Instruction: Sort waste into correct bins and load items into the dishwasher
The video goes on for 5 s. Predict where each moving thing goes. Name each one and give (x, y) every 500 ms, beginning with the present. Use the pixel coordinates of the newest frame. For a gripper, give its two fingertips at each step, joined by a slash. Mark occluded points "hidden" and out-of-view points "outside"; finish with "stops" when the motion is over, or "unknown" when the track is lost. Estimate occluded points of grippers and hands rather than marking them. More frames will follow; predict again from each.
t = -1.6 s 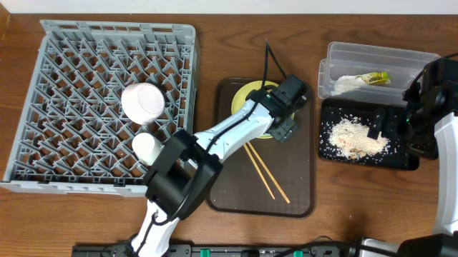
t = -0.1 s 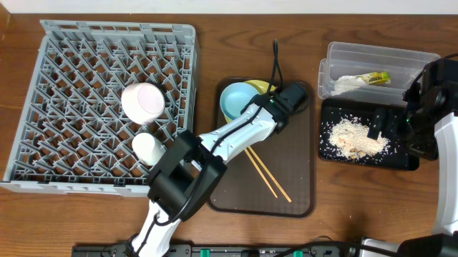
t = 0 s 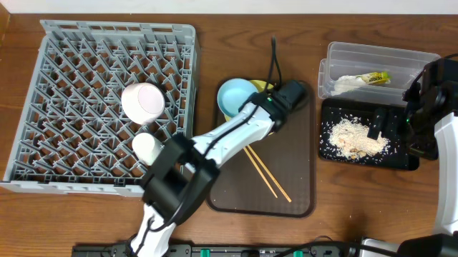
light blue bowl: (237, 98) (206, 77) (175, 56) (165, 55) (156, 59) (149, 64) stops
left gripper: (247, 106)/(252, 111) (215, 80)/(216, 83) (183, 53)/(179, 55) (169, 47)/(165, 50) (147, 45)/(142, 55) (128, 45)/(121, 62) (146, 59)/(141, 74) (190, 86)/(193, 101) (219, 115)/(214, 128) (248, 145)/(235, 155) (251, 150)/(239, 158)

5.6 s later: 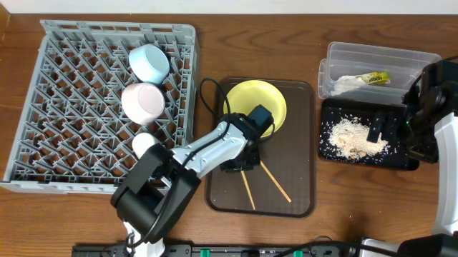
wooden chopstick: (242, 168) (233, 163) (200, 128) (177, 126) (174, 131) stops
wooden chopstick: (265, 167) (265, 167) (265, 167) (265, 167) (265, 167) (265, 167) (265, 167) (255, 165) (243, 163) (209, 129) (191, 121)
left gripper: (240, 157)/(236, 158) (234, 151)/(230, 151) (203, 114)/(198, 114) (182, 111)/(176, 110) (205, 117)/(194, 117) (237, 133)/(225, 136) (263, 154)/(250, 161) (255, 154)/(246, 159) (244, 152)/(240, 153) (211, 116)/(207, 116) (194, 104)/(188, 104)

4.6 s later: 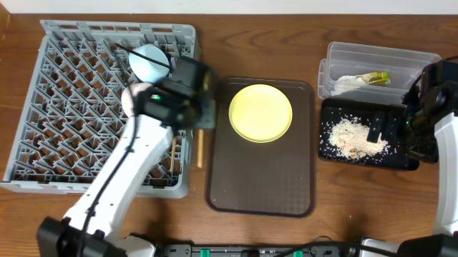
wooden chopstick: (202, 122) (188, 121) hidden hidden (176, 130) stops
yellow plate: (260, 114) (260, 114) (260, 114) (260, 114) (260, 113) (253, 111) (238, 110) (226, 104) (223, 82) (200, 81) (186, 84)
left gripper: (205, 109)/(200, 109) (191, 103)/(185, 103) (212, 103)/(202, 101) (248, 114)/(247, 117) (265, 127)/(276, 139) (261, 129)/(269, 138) (251, 128)/(257, 134) (241, 121)/(246, 126) (242, 96)/(248, 101) (219, 82)/(217, 85) (196, 71)/(189, 77)

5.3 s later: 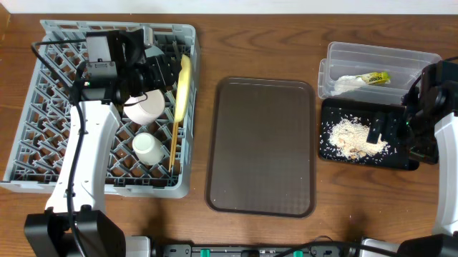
left gripper: (181, 66)/(174, 77) (170, 94)/(169, 112) (163, 129)/(164, 155) (159, 171)/(160, 200) (158, 176)/(160, 206) (158, 176)/(160, 206) (158, 176)/(160, 206) (158, 176)/(160, 206) (158, 173)/(159, 203) (158, 168)/(159, 198) (152, 160)/(162, 182)
right gripper: (371, 141)/(379, 115) (353, 123)/(357, 95) (349, 143)/(352, 114) (355, 194)/(359, 165) (356, 208)/(360, 178) (355, 205)/(362, 176) (347, 183)/(368, 163) (338, 160)/(374, 150) (333, 146)/(377, 143) stops

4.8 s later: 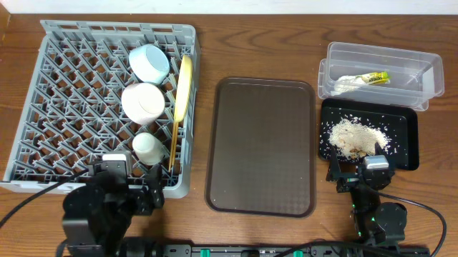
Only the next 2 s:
left gripper: (158, 165)/(159, 194) (142, 152)/(166, 164) (132, 143)/(170, 146) stops

